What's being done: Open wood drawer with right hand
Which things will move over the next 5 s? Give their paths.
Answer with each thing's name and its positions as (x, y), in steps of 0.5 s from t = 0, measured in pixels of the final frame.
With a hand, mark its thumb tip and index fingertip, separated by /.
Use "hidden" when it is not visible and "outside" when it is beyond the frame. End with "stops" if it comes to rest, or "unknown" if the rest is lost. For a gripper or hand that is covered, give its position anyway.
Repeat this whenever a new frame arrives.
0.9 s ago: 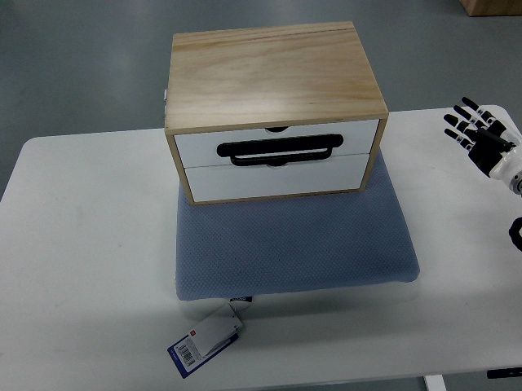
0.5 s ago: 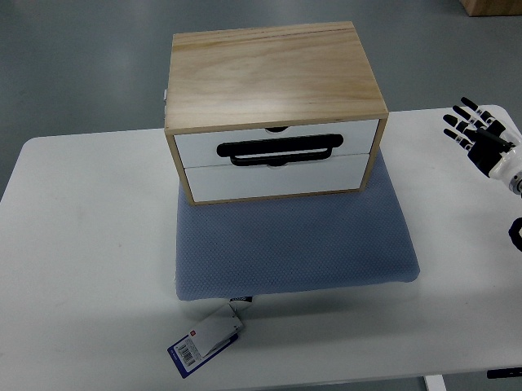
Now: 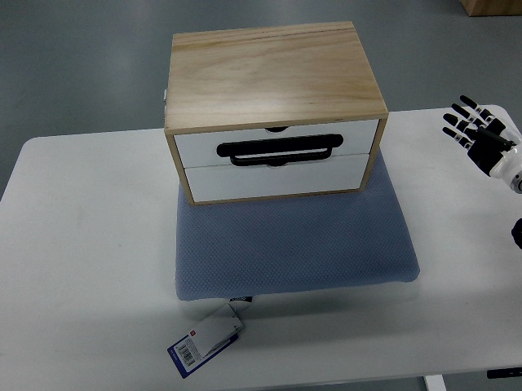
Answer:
black and white robot hand: (478, 129)/(461, 97) (478, 116)/(475, 85) (478, 103)/(488, 73) (485, 79)/(498, 49) (504, 38)/(500, 10) (492, 33)/(478, 2) (432, 47)/(410, 7) (375, 79)/(336, 28) (321, 137)/(269, 86) (292, 175)/(244, 129) (294, 186)/(253, 143)

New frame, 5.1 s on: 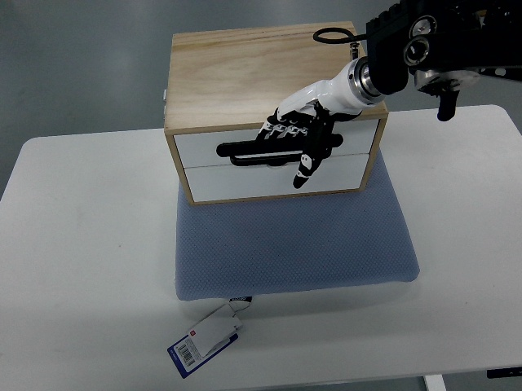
white-fronted wooden drawer with black handle: (277, 144) (277, 144) (278, 147) (281, 159) (283, 166) (284, 170) stops
black and white robot hand: (296, 187)/(255, 144) (294, 193)/(259, 149) (300, 198)/(263, 155) (312, 219)/(266, 183) (322, 231)/(271, 199) (330, 238)/(275, 206) (336, 244)/(279, 211) (340, 234)/(280, 198) (342, 208)/(279, 168) outside outside

